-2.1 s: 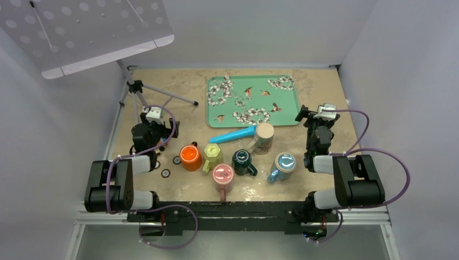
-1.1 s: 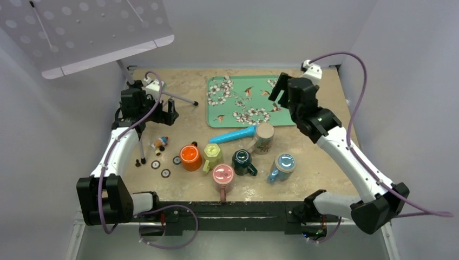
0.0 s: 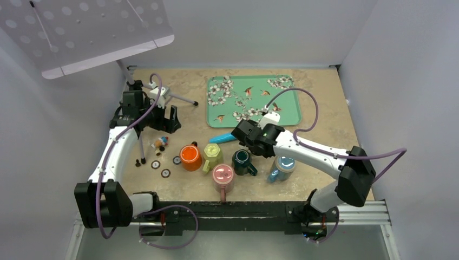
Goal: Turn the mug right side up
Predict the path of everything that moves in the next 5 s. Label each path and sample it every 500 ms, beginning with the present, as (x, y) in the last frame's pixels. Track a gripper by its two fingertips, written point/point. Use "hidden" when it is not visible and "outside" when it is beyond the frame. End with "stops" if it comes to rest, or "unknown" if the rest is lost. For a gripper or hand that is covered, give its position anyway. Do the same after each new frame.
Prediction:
cream patterned mug: (263, 139) (263, 139) (263, 139) (263, 139) (263, 139) (263, 139) hidden (269, 116) (247, 84) (232, 77) (229, 80)
robot's left gripper: (164, 119)/(180, 125) (158, 121)/(177, 122) (155, 123)/(175, 123) (155, 124)/(174, 124) (154, 124)/(174, 124) (156, 123)/(175, 124) (157, 123)/(176, 124) (181, 115)/(192, 118) (206, 91)/(211, 94) (215, 84)/(219, 82) (222, 80)/(222, 80)
robot's right gripper: (248, 140)/(266, 147) (285, 109)/(304, 120) (300, 109)/(319, 119) (300, 115)/(318, 125) (253, 132)/(270, 139) (251, 143)/(261, 147) (266, 141)/(267, 142) (265, 126)/(269, 127) (240, 98)/(242, 98) (226, 92)/(228, 92) (228, 92)/(236, 95)

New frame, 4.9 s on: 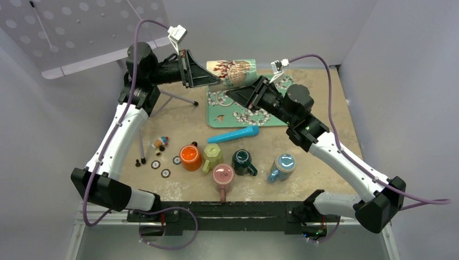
cream patterned mug: (231, 76) (221, 95) (217, 95) stops
dark green mug: (243, 162) (243, 162) (243, 162) (243, 162) (243, 162) (243, 162) (243, 162) (243, 158) (243, 151) (253, 117) (246, 93)
robot's left gripper: (220, 79)/(220, 79) (218, 105)/(219, 105) (224, 96)/(224, 97) (217, 102)/(217, 103) (216, 93)/(218, 105) (199, 98)/(205, 111) (187, 128)/(194, 138) (187, 127)/(194, 138) (187, 127)/(194, 138) (204, 115)/(210, 121) (230, 100)/(233, 101)
robot's right gripper: (228, 92)/(230, 92) (238, 112)/(256, 118) (248, 117)/(268, 120) (250, 118)/(270, 120) (250, 118)/(270, 119) (234, 145)/(253, 138) (247, 170)/(262, 166) (245, 168)/(255, 164) (243, 163)/(244, 162) (248, 135)/(250, 135) (236, 110)/(237, 109)

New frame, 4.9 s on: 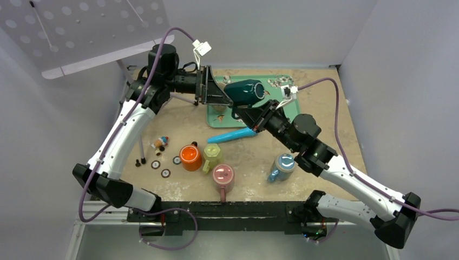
dark green mug: (244, 93) (261, 92) (269, 69) (261, 56) (260, 48) (256, 47) (257, 44) (249, 52) (233, 80) (225, 107) (227, 107)
robot's left gripper: (229, 100)/(233, 101) (230, 96)/(235, 96) (217, 87)/(224, 103) (225, 55)/(236, 76) (224, 40)/(238, 56) (226, 49)/(237, 64) (232, 44)/(243, 60) (241, 46)/(242, 47) (232, 66)/(233, 68) (214, 105)/(216, 106) (213, 106)/(214, 107)
robot's right gripper: (236, 110)/(237, 110) (245, 104)/(246, 103) (252, 75)/(253, 76) (246, 56)/(246, 57) (247, 48)/(246, 49) (242, 47)/(242, 48) (244, 43)/(244, 44) (242, 45)/(242, 46) (242, 57)/(257, 63) (228, 96)/(248, 96) (225, 104)/(233, 104)

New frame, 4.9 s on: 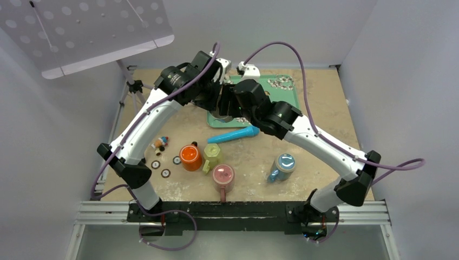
dark green mug: (225, 108) (239, 99) (260, 100) (281, 101) (286, 101) stops
yellow-green mug: (212, 157) (212, 157) (212, 157) (212, 157) (212, 157) (212, 157) (223, 149) (224, 147) (225, 136) (227, 124) (235, 93)
robot's left gripper: (213, 106)/(215, 107) (204, 84)/(225, 91) (187, 97)/(205, 111) (180, 132)/(191, 149) (195, 160)/(199, 169) (202, 158)/(209, 167) (205, 162)/(209, 166) (206, 157)/(215, 165) (214, 153)/(217, 156) (218, 142)/(220, 143) (230, 106)/(231, 106)
robot's right gripper: (220, 103)/(236, 103) (246, 97)/(249, 97) (292, 90)/(294, 91) (289, 99)/(298, 101) (293, 77)/(315, 83) (301, 77)/(323, 85) (302, 74)/(325, 82) (300, 82)/(323, 89) (302, 84)/(325, 91) (283, 92)/(303, 95) (251, 102)/(259, 101)

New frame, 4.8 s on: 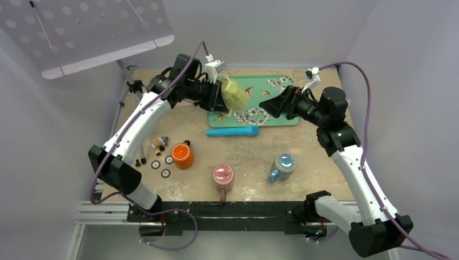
yellow-green mug: (235, 95) (237, 88) (247, 68) (257, 61) (266, 101) stops
pink mug: (223, 179) (223, 179) (223, 179) (223, 179) (223, 179) (223, 179) (223, 179) hidden (223, 173) (229, 151) (232, 131)
robot's left gripper: (226, 110)/(228, 111) (233, 106)/(234, 106) (224, 97)/(236, 102) (182, 101)/(200, 115) (171, 130)/(184, 146) (166, 143)/(177, 158) (207, 163)/(191, 184) (236, 193)/(213, 197) (233, 189)/(218, 189) (232, 176)/(228, 178) (241, 123)/(241, 126)
robot's right gripper: (260, 104)/(273, 103) (241, 93)/(246, 94) (237, 82)/(238, 82) (252, 66)/(253, 66) (258, 104)/(260, 103) (253, 106)/(262, 104) (252, 83)/(270, 79) (257, 107)/(274, 103) (258, 110)/(275, 106) (258, 110)/(275, 106) (269, 106)/(285, 101)

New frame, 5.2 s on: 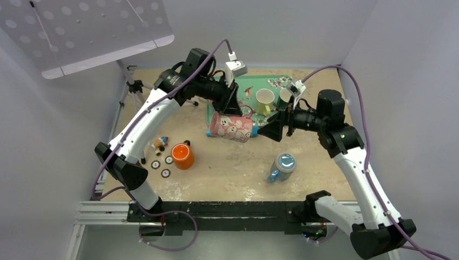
pink mug: (232, 126) (238, 119) (244, 95) (247, 100) (245, 104) (244, 101) (243, 99) (240, 92) (238, 83) stops
robot's left gripper: (242, 112)/(243, 114) (246, 102)/(248, 104) (207, 81)/(223, 95) (168, 91)/(188, 108) (167, 93)/(187, 110) stops
robot's right gripper: (258, 130)/(267, 120) (244, 128)/(245, 123) (248, 96)/(249, 96) (240, 100)/(241, 100) (238, 106)/(239, 106) (233, 99)/(243, 96) (247, 95)/(247, 95) (247, 111)/(247, 111) (245, 94)/(245, 94) (249, 93)/(249, 93) (262, 122)/(262, 122)

